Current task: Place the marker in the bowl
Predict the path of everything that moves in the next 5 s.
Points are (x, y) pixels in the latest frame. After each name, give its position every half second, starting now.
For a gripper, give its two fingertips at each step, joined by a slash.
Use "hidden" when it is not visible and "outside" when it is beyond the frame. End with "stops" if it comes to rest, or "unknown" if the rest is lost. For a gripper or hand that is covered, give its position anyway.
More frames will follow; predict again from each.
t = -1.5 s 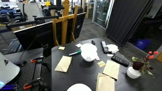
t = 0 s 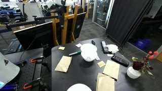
green-capped marker: (75, 53) (75, 53) (75, 53) (75, 53) (75, 53) (75, 53) (75, 53) (75, 53) (75, 53) (76, 52) (80, 47)
gripper: (63, 29)/(63, 24) (63, 39)/(63, 33) (68, 46)/(66, 41) (70, 48)/(67, 42) (71, 49)/(68, 43) (73, 51)/(70, 46) (75, 53)/(72, 48) (77, 54)/(74, 50) (77, 54)/(76, 52) (77, 53)/(77, 52) (80, 47)/(79, 46)

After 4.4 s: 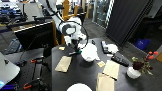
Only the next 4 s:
green-capped marker: (75, 53) (79, 48) (83, 43) (88, 46) (90, 49) (90, 52) (91, 55) stops
gripper: (77, 53)/(76, 52) (79, 48)/(78, 47) (84, 44)/(83, 43) (89, 47)/(88, 46) (92, 50)/(91, 48) (95, 52)/(94, 50) (96, 52)/(93, 49) (98, 50)/(94, 45) (94, 45)/(91, 40)

